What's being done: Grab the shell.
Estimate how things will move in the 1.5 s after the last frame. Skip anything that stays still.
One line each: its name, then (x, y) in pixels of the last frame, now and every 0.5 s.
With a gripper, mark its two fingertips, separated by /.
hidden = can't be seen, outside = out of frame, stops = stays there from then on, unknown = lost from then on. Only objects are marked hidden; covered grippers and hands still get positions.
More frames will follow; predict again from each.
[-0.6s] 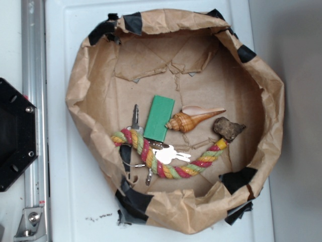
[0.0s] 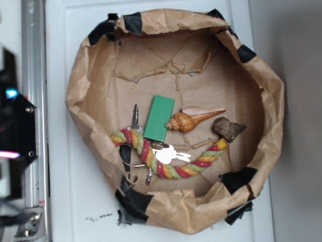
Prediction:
black robot gripper: outside (139, 87)/(131, 120) (163, 95)/(154, 126) (186, 102)/(178, 133)

